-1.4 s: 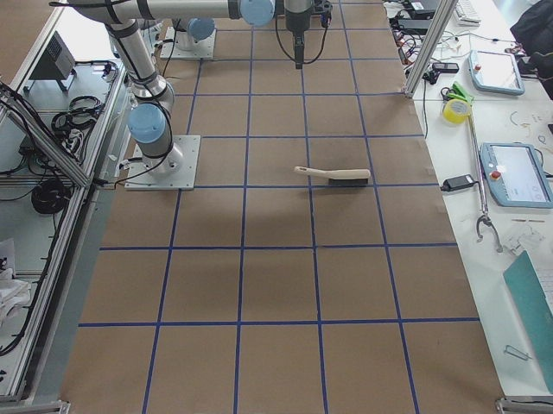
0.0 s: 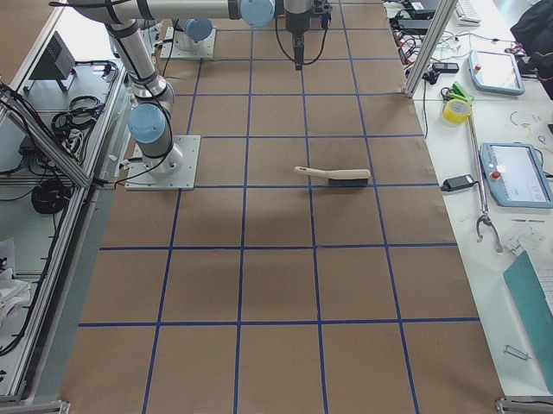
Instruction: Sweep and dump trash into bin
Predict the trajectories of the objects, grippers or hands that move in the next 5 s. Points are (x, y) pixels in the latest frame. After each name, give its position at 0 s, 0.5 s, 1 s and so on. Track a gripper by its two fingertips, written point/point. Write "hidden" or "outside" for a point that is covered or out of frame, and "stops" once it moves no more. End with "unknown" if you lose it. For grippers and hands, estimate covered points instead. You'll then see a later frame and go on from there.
beige dustpan: hidden hidden hidden hidden (331, 9) (332, 19) (332, 29) (332, 37) (332, 44) (331, 46) (330, 48)
robot's left gripper: outside outside outside outside outside outside/(338, 1) (331, 13)/(338, 13) (330, 21)/(336, 20) (328, 26)/(334, 26) stops

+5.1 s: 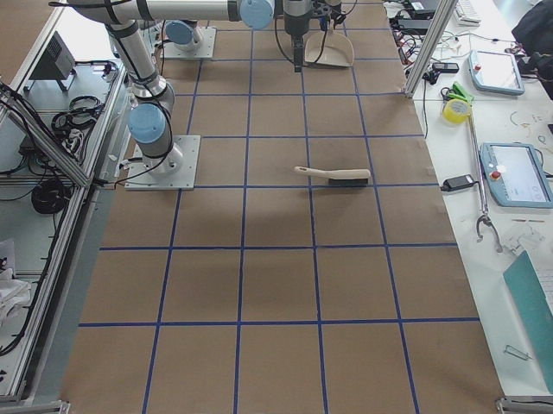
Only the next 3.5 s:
robot's left gripper: (328, 29)/(334, 29) (326, 24)/(338, 24) (329, 5)/(347, 8) outside outside outside outside outside

